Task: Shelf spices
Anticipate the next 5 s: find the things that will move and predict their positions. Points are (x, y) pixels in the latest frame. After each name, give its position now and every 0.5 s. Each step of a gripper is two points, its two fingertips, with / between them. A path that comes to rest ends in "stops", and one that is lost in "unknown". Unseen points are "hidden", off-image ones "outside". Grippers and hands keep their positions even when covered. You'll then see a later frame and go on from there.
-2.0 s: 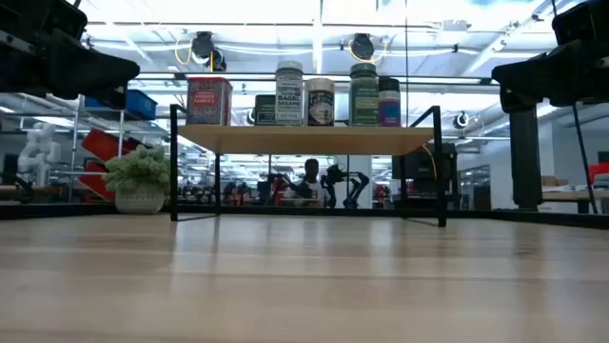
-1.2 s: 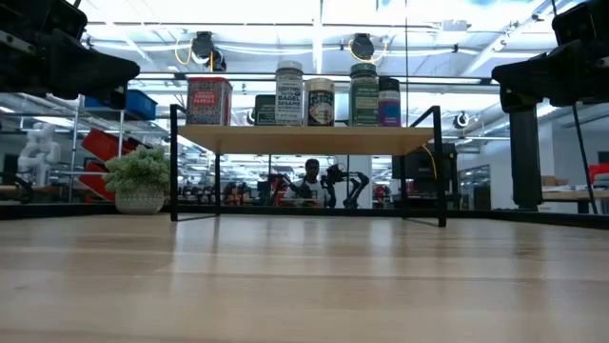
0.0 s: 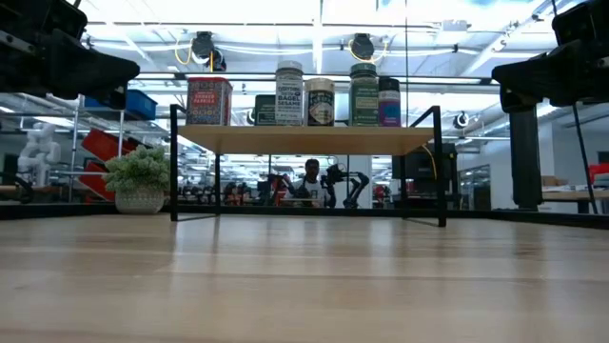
robot's right gripper: (492, 76)/(492, 76) (492, 76)/(492, 76) (492, 76)/(492, 76) (492, 76)/(492, 76) (492, 76)/(492, 76) (492, 76)/(492, 76) (492, 76)/(492, 76) (492, 76)/(492, 76) (491, 73)/(491, 73) (484, 16)/(484, 16) outside

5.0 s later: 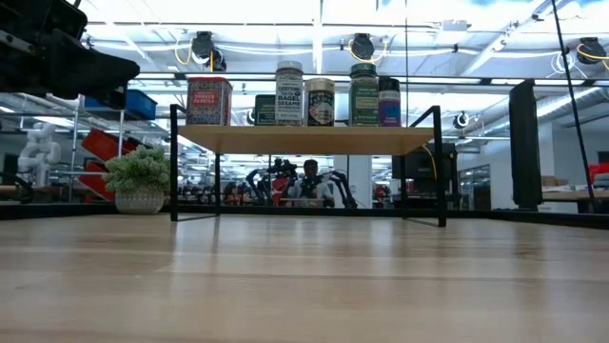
robot's left gripper: (139, 73)/(136, 71) (139, 73)/(136, 70) (144, 29)/(142, 26) outside outside outside outside outside stops
robot's right gripper: outside outside outside outside outside outside outside (386, 5)/(384, 14) (387, 49)/(384, 59) (385, 70)/(382, 80) (386, 74)/(383, 86)

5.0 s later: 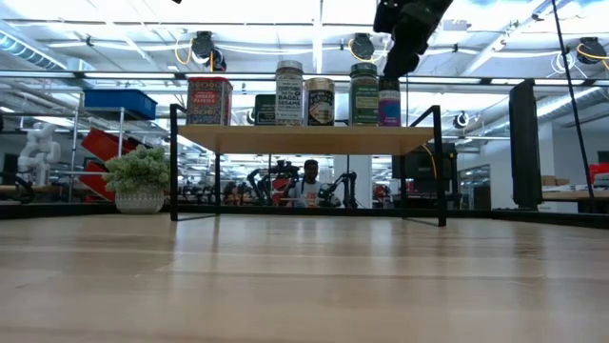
garlic powder jar with purple label: (389, 103) (389, 103) (391, 102) (394, 99) (410, 59) (446, 10) (469, 48) (503, 114) (504, 158) (502, 180) (508, 179)
robot's left gripper: outside outside outside outside (239, 6)/(238, 4) (242, 3)/(242, 1) (242, 3)/(242, 1) outside (238, 4)/(238, 2) (236, 10)/(236, 8) (235, 11)/(236, 5)
robot's right gripper: (386, 74)/(383, 86) (385, 88)/(382, 100) (386, 90)/(385, 99) (393, 82)/(391, 91) (411, 32)/(409, 47) outside (471, 1)/(460, 26) (495, 90)/(482, 109) (498, 116)/(485, 129) (502, 145)/(486, 152) (507, 142)/(489, 151)

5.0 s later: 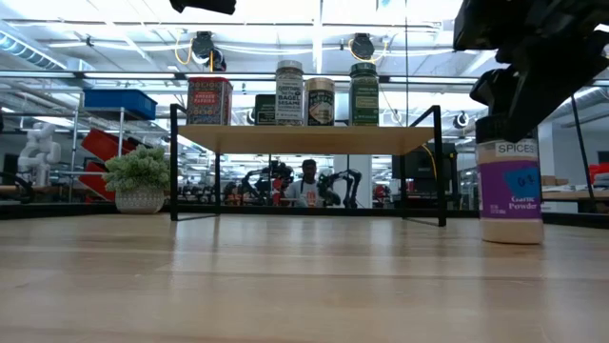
robot's left gripper: (235, 11)/(236, 5) (227, 21)/(227, 13) (212, 8)/outside (210, 17)/(206, 12) (210, 51)/(204, 47) (214, 65)/(205, 58) (219, 85)/(208, 77) (219, 97)/(208, 89) stops
robot's right gripper: (507, 142)/(489, 151) (510, 139)/(486, 152) (495, 120)/(472, 137) (425, 31)/(417, 56) (401, 30)/(397, 54) (393, 29)/(387, 51) stops

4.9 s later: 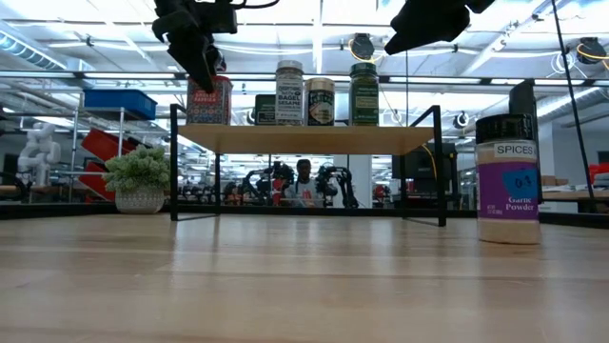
red smoked paprika tin: (208, 101) (211, 87) (225, 46) (251, 50) (278, 55) (300, 58) (300, 58) (300, 58) (300, 58) (301, 59) (303, 53)
robot's left gripper: (216, 97)/(209, 92) (220, 80)/(212, 71) (238, 42)/(227, 22) (287, 17)/outside (296, 62)/(291, 44) (304, 55)/(300, 34) (303, 55)/(300, 34) (303, 55)/(300, 34) (303, 55)/(300, 34) (304, 55)/(301, 30) (303, 39)/outside
robot's right gripper: (394, 30)/(387, 52) (391, 28)/(385, 49) (382, 14)/(376, 37) (345, 7)/(350, 37) (321, 27)/(331, 59) (309, 40)/(322, 69) (298, 51)/(308, 75) (298, 52)/(308, 75) (300, 55)/(307, 70) stops

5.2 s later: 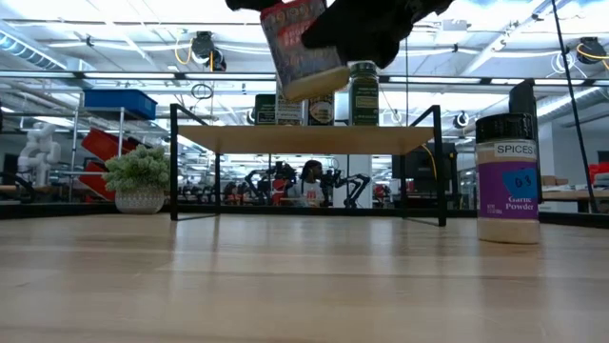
red smoked paprika tin: (304, 49) hidden hidden hidden hidden (600, 174) (602, 189) (603, 192) (601, 195) stops
robot's left gripper: (285, 11)/outside outside outside outside outside outside outside outside outside outside outside
robot's right gripper: (305, 43)/(309, 59) outside outside outside/(603, 59) outside outside outside outside (604, 196)/(588, 197) (601, 146)/(581, 151) outside

